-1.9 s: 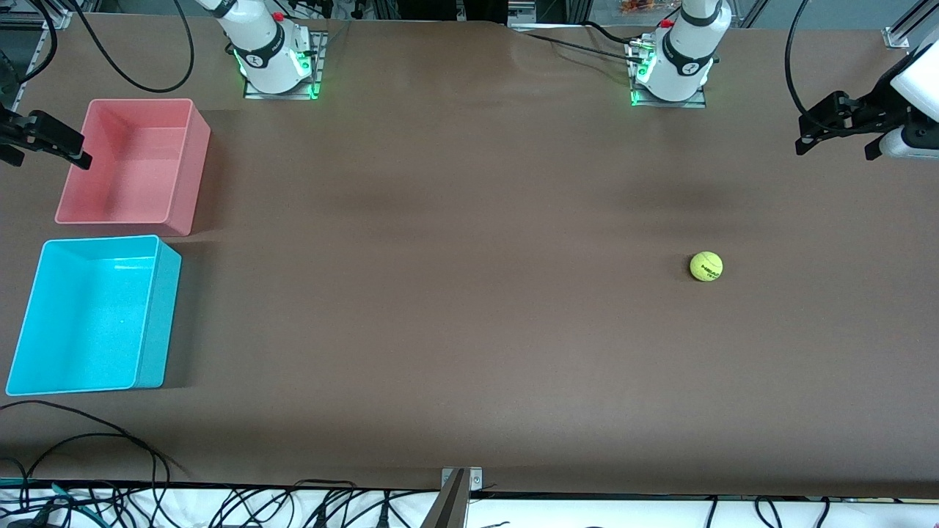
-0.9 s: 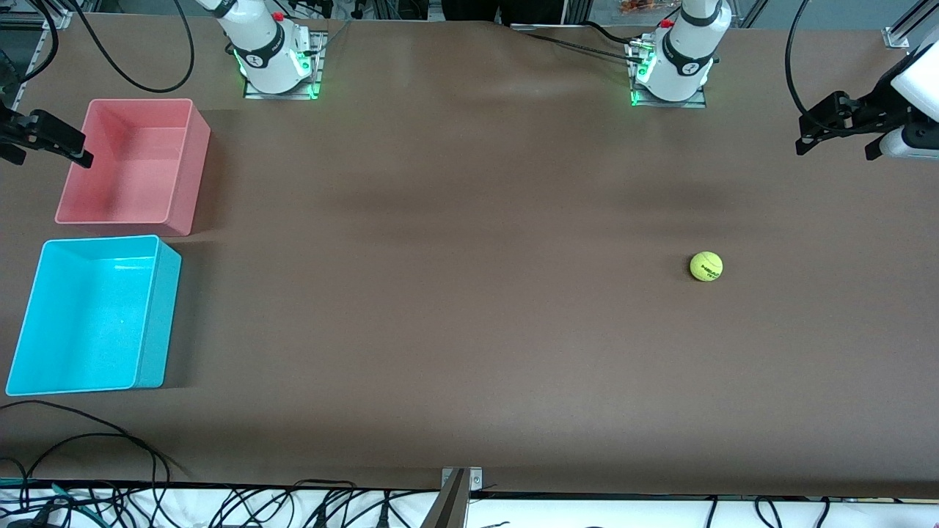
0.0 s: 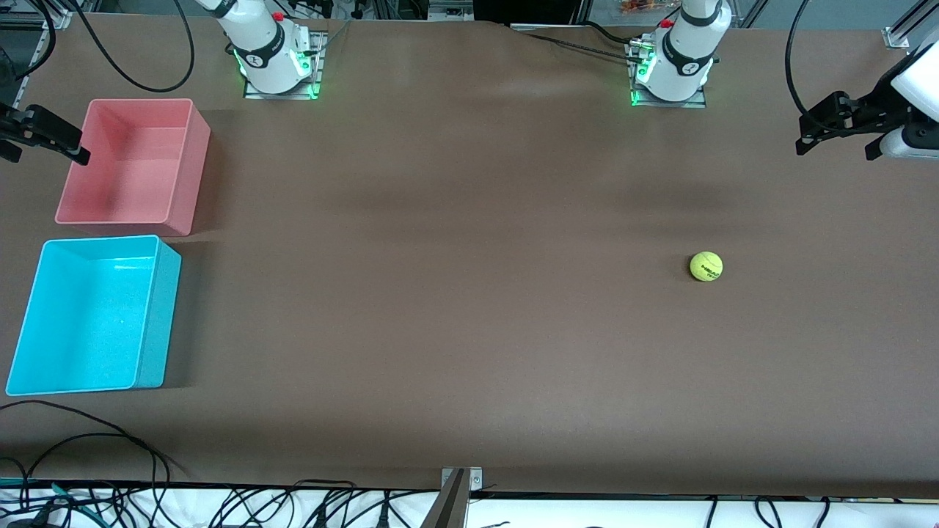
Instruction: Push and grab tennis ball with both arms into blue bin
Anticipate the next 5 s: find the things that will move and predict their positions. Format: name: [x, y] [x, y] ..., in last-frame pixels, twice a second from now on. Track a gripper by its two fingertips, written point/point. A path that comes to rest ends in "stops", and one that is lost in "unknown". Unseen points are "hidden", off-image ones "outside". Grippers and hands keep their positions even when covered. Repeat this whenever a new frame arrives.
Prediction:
robot's left gripper: [801, 148]/[864, 152] [817, 149]/[880, 151] stops

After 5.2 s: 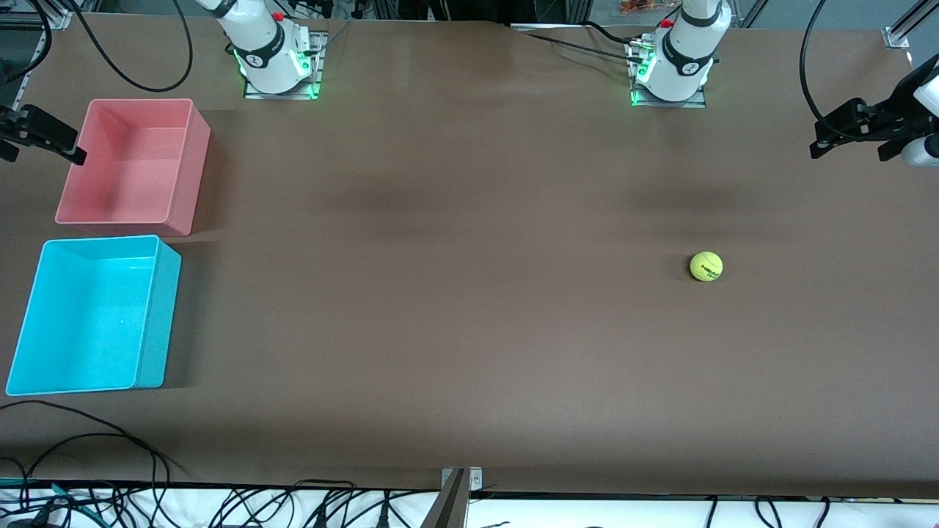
robot's left gripper: [815, 151]/[877, 153] [815, 151]/[877, 153] [816, 151]/[878, 153] [813, 150]/[875, 152] [809, 151]/[871, 153] [802, 156]/[861, 158] [788, 187]/[843, 188] [782, 202]/[836, 202] [756, 224]/[805, 225] [739, 238]/[785, 239] [723, 242]/[755, 243]

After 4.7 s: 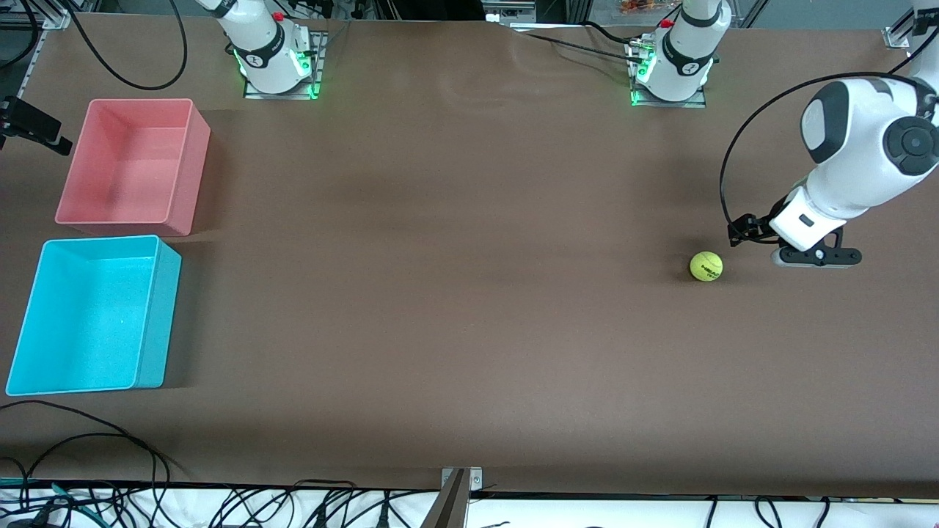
yellow-green tennis ball: [706, 265] [706, 265] [706, 265] [706, 265] [706, 265] [706, 265] [706, 265] [706, 265] [659, 270] [590, 278] [487, 294]
robot's left gripper: [734, 241]/[778, 242] [723, 241]/[744, 242] [730, 241]/[731, 241] [742, 251]/[742, 251] [739, 257]/[739, 258] [742, 264]/[742, 264] [735, 266]/[735, 266] [729, 269]/[729, 269] [711, 271]/[711, 271] [637, 272]/[637, 273] [647, 275]/[647, 275]

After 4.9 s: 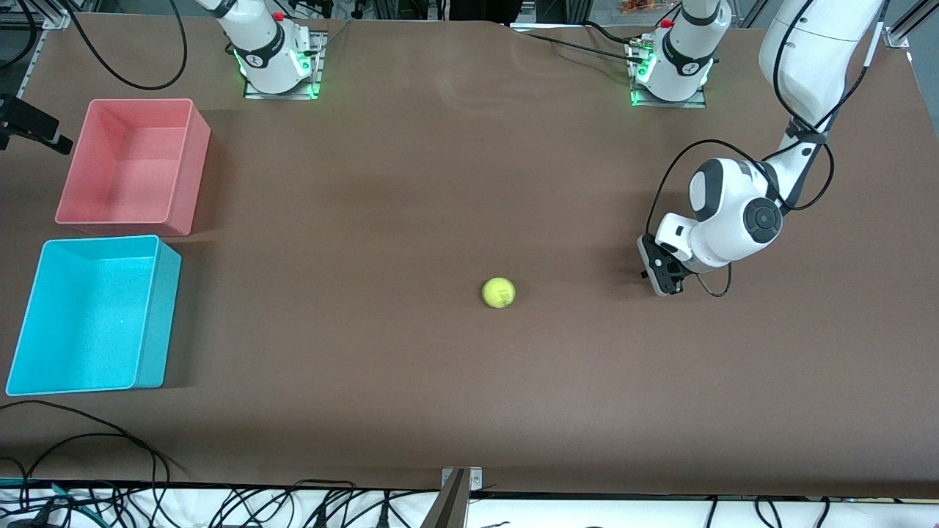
yellow-green tennis ball: [499, 292] [404, 311] [324, 330] [266, 348] [210, 368] [174, 388] [172, 404] [167, 407] stops
robot's left gripper: [646, 275]/[647, 275] [650, 273]/[650, 273] [657, 271]/[660, 278] [680, 255]/[697, 287] [694, 247]/[716, 284] [696, 246]/[718, 284] [696, 245]/[718, 282] [696, 245]/[718, 282] [696, 245]/[718, 282] [708, 244]/[733, 282] [718, 234]/[750, 272]
robot's right gripper: [8, 145]/[67, 149] [33, 169]/[88, 173] [65, 224]/[117, 229] [103, 287]/[152, 290] [124, 318]/[174, 320] [151, 347]/[197, 348] [148, 352]/[195, 353] [137, 378]/[187, 377] [130, 401]/[182, 393] [139, 414]/[189, 399] [145, 420]/[192, 400]

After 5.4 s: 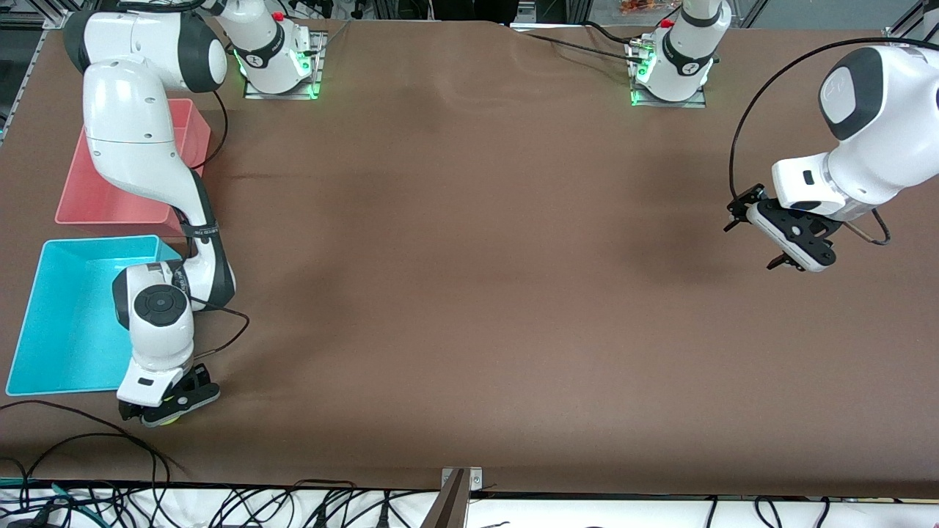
yellow-green tennis ball: [164, 408] [164, 408] hidden hidden [135, 396] [70, 326] [109, 293] [117, 277] [124, 265] [132, 271] [134, 271]
robot's left gripper: [730, 229]/[769, 263] [747, 220]/[790, 253] [767, 209]/[816, 240] [783, 198]/[833, 229] [813, 177]/[870, 202] [832, 135]/[898, 150] [825, 127]/[891, 138] [819, 123]/[884, 134] stops
robot's right gripper: [142, 420]/[190, 400] [138, 418]/[183, 399] [149, 418]/[182, 405] [146, 415]/[180, 404] [120, 399]/[158, 394] [56, 324]/[93, 325] [99, 294]/[130, 296] [101, 275]/[131, 276] [112, 266]/[141, 267] [99, 267]/[140, 268] [52, 260]/[98, 261]

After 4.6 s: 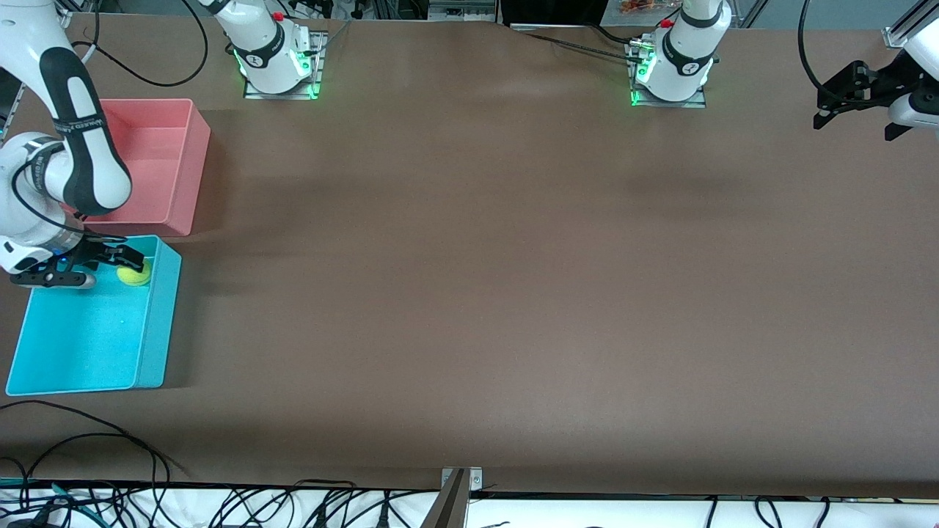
robot's right gripper: [97, 267]/[138, 269] [45, 256]/[91, 257] outside/[36, 211] outside/[35, 170] [19, 194]/[81, 198] [45, 186]/[104, 191] [45, 178]/[106, 183] [58, 166]/[119, 169] [62, 168]/[122, 171] [70, 179]/[128, 182] [69, 172]/[127, 175]

